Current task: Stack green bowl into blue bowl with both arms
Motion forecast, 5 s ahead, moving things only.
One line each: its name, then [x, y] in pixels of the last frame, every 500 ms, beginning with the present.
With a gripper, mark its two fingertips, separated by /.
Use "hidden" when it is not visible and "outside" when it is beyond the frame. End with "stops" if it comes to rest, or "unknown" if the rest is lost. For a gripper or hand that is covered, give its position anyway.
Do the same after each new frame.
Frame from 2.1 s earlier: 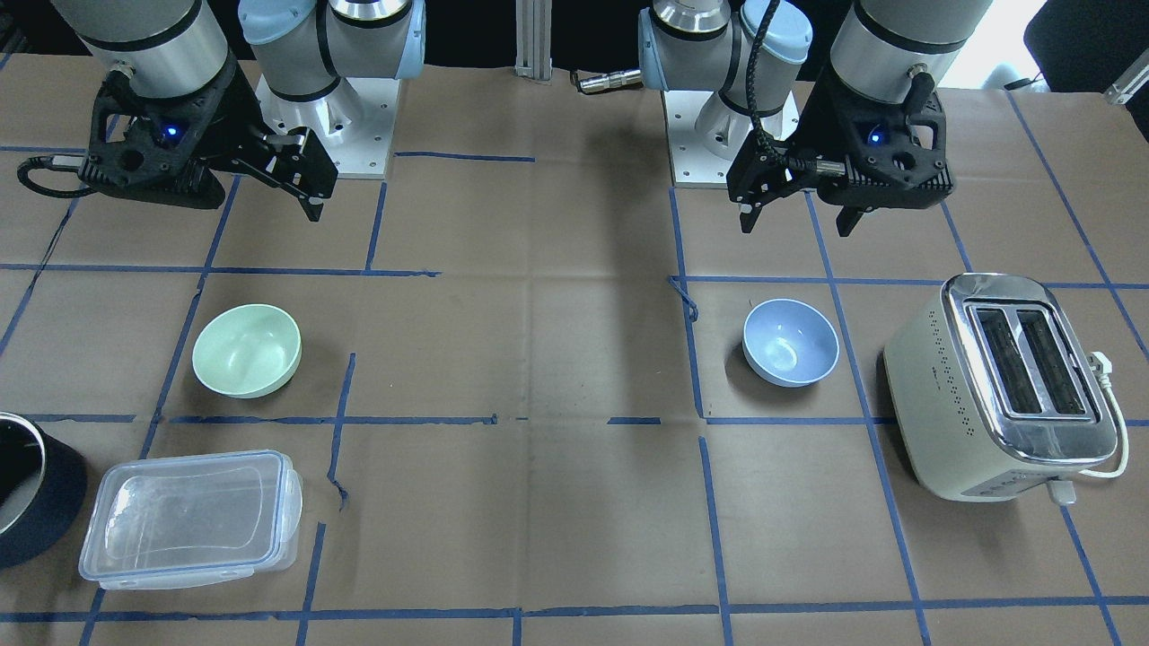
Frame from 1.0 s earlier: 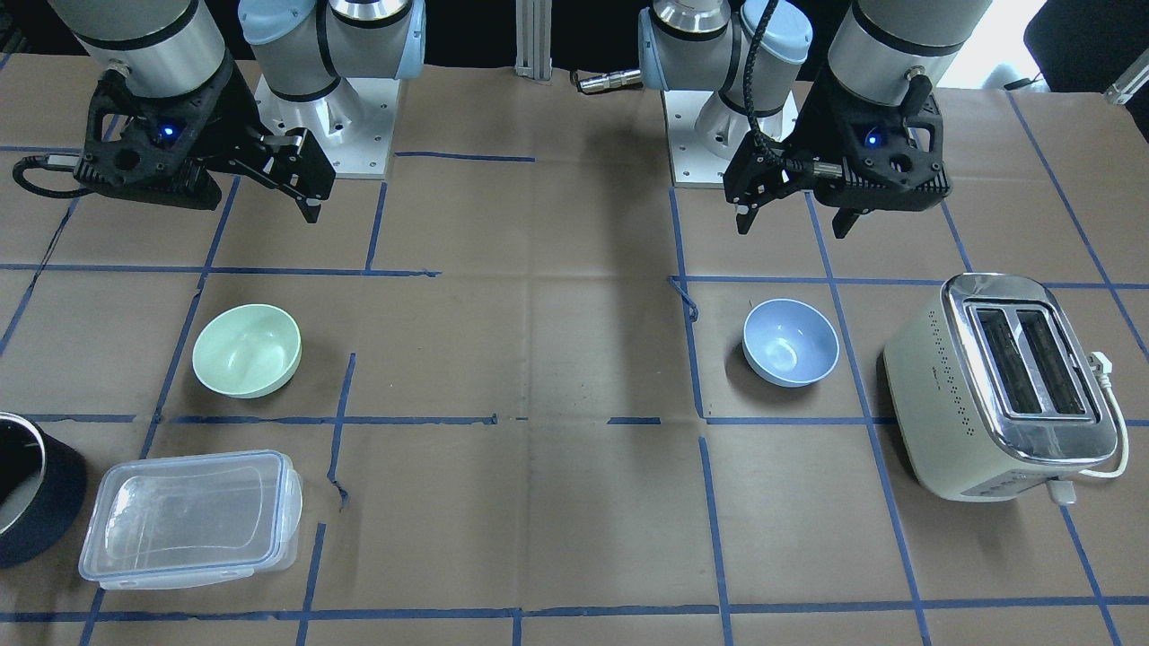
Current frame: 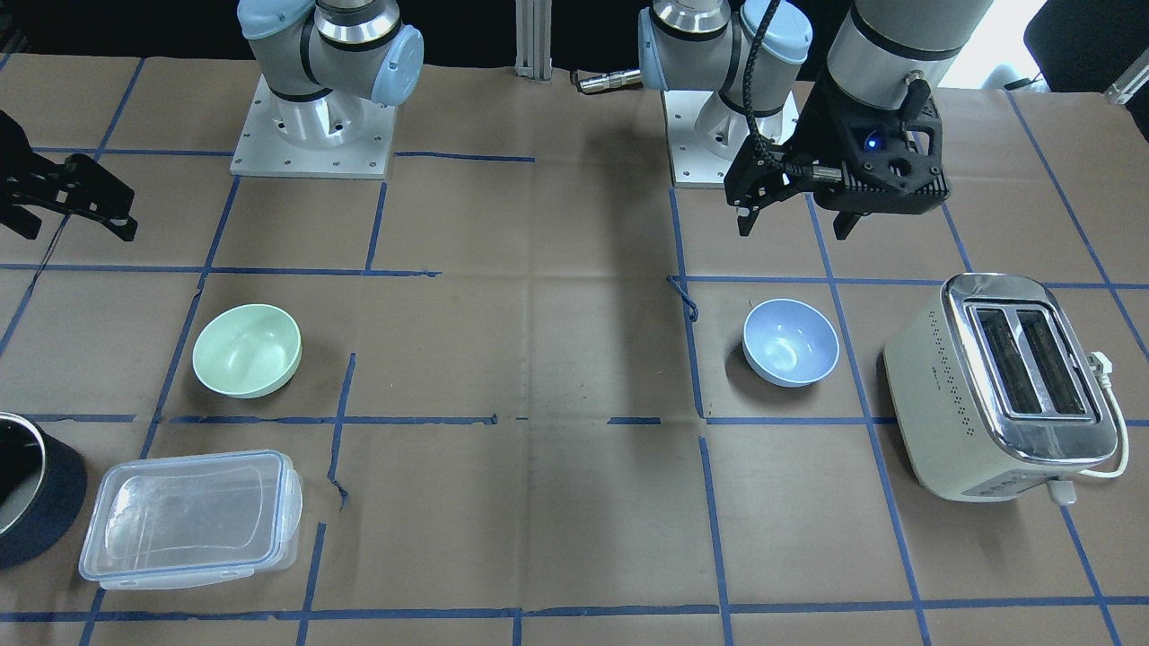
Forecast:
green bowl: [246, 352] [246, 352] [246, 352] [246, 352] [246, 352] [246, 352] [246, 352] [246, 352] [246, 352] [230, 334] [214, 316]
blue bowl: [790, 343] [790, 343] [790, 343] [790, 343] [790, 343] [790, 343] [737, 355] [669, 370] [601, 386] [580, 395] [558, 404]
robot's left gripper: [832, 234]/[744, 231] [834, 241]/[750, 238] [812, 282]/[743, 279] [790, 331]/[730, 329] [767, 340]/[714, 338] [748, 341]/[737, 341] [741, 345]/[739, 345] [664, 362]/[661, 362] [552, 379]/[550, 379] [500, 381]/[497, 381] [492, 401]/[480, 400]
robot's right gripper: [136, 234]/[46, 231] [142, 273]/[64, 271] [183, 301]/[112, 296] [200, 312]/[129, 309] [216, 322]/[148, 320] [231, 337]/[167, 335] [246, 333]/[184, 331] [226, 349]/[184, 347] [201, 351]/[198, 351] [163, 344]/[160, 344] [118, 306]/[115, 306]

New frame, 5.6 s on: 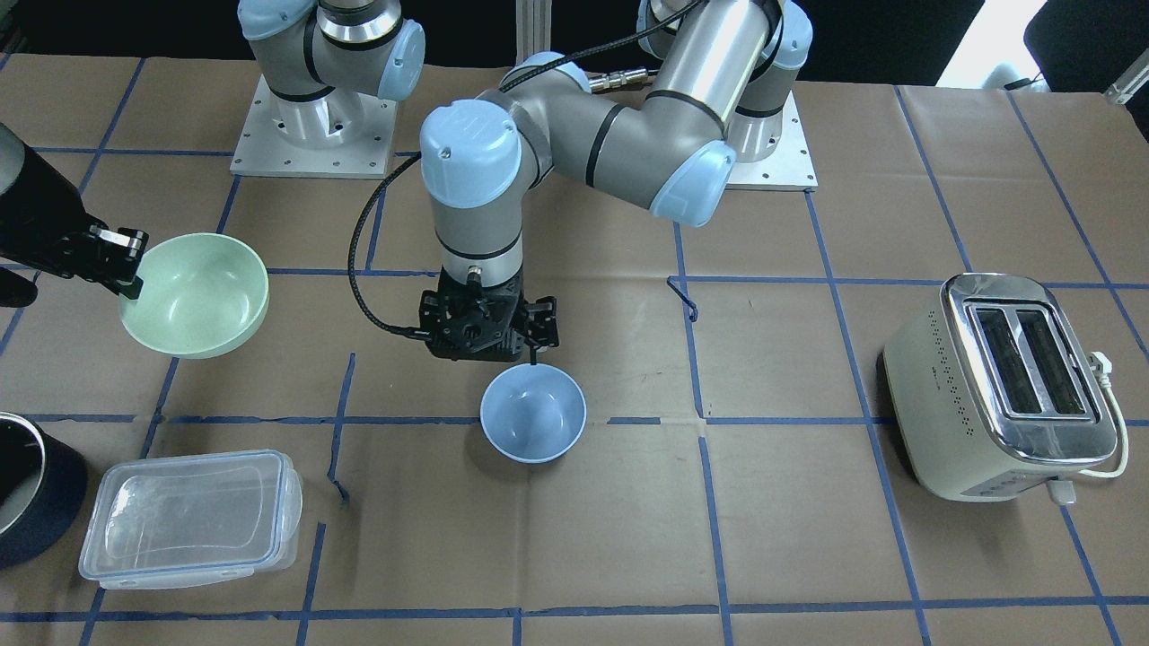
green bowl: [196, 296] [269, 303] [355, 320] [450, 345] [528, 370] [531, 390] [533, 409] stops
robot's left gripper: [526, 362]/[464, 359] [641, 291]/[563, 286] [784, 243]/[699, 237] [796, 226]/[712, 219] stops
robot's right gripper: [135, 291]/[132, 291] [208, 294]/[205, 293] [300, 293]/[297, 293] [421, 313]/[419, 313] [478, 357]/[475, 356] [484, 377]/[482, 377] [498, 392]/[472, 386] [514, 388]/[445, 373] [469, 315]/[387, 301] [371, 248]/[280, 239] [341, 228]/[251, 221]

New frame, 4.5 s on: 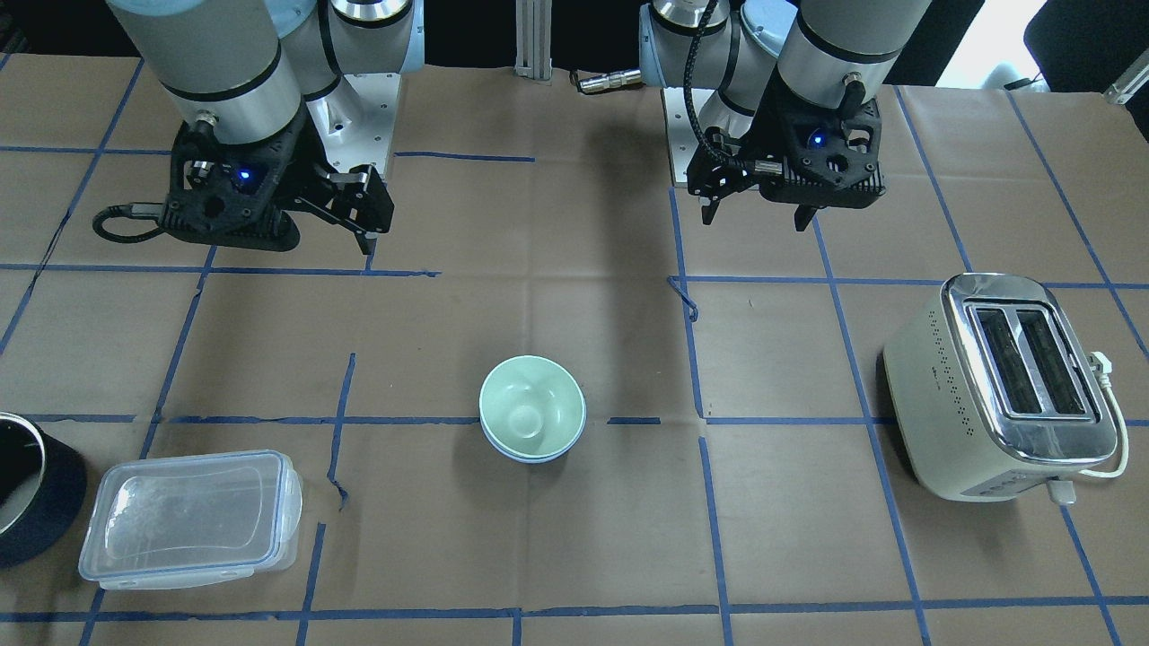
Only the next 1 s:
robot's right gripper: [368, 247]/[278, 238] [340, 228]/[250, 221] [329, 232]/[238, 223]

